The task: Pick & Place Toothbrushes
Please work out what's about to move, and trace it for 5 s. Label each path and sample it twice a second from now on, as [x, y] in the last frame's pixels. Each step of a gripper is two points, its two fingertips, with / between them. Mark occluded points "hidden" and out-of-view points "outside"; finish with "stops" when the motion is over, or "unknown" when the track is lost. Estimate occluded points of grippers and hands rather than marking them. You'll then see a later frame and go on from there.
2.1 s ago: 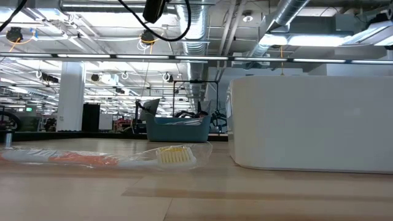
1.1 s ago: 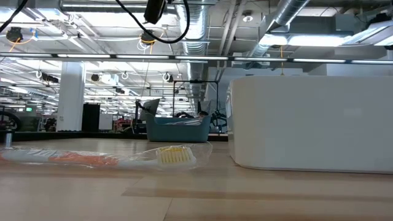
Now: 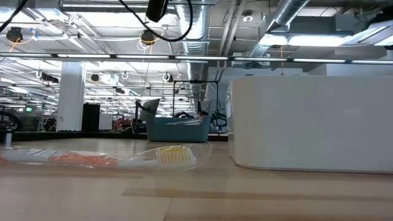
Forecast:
plastic-wrapped orange and white toothbrush: [96, 158] [96, 158] [96, 158] [96, 158] [96, 158] [96, 158] [91, 91] [139, 33] [174, 17] [176, 14] [178, 10]
robot's left gripper: outside outside outside [118, 47]/[117, 46] [95, 134]/[68, 136] [50, 179]/[14, 193] [58, 106]/[57, 106] [115, 39]/[115, 37] [157, 24]/[157, 22] [159, 20]/[159, 18] [162, 16]/[162, 14]
robot's right gripper: outside outside/[365, 17] [376, 4]/[351, 20] outside/[327, 18] [293, 3]/[295, 22] [280, 20]/[284, 37] outside/[260, 15] outside/[222, 11] outside/[197, 14] [215, 3]/[210, 31] [214, 5]/[210, 30]

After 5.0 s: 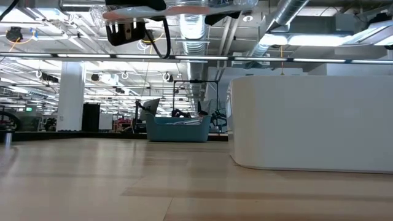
plastic-wrapped orange and white toothbrush: [178, 10] [181, 4] hidden hidden [365, 21] [377, 31] hidden hidden hidden hidden hidden
robot's left gripper: [162, 16]/[162, 14] [167, 11]/[168, 9] outside outside outside outside outside outside outside outside outside
robot's right gripper: [214, 5]/[210, 30] [219, 22]/[218, 25] [222, 25]/[222, 26] outside [367, 37]/[366, 38] outside outside outside outside outside outside

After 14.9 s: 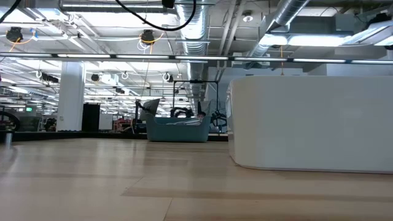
robot's left gripper: outside outside outside outside [217, 4]/outside [214, 18]/[222, 1] [214, 18]/[222, 1] outside outside outside [102, 12]/outside
robot's right gripper: outside outside [313, 65]/[313, 65] [268, 45]/[268, 45] [287, 65]/[287, 65] [303, 56]/[303, 56] [301, 67]/[301, 67] stops

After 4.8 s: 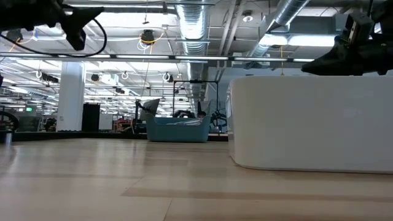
robot's left gripper: [105, 8]/outside [101, 21]/[90, 2] [104, 56]/[96, 38] [103, 77]/[97, 61] [101, 89]/[97, 75] [102, 89]/[99, 75] [101, 58]/[92, 43] [100, 56]/[91, 39] stops

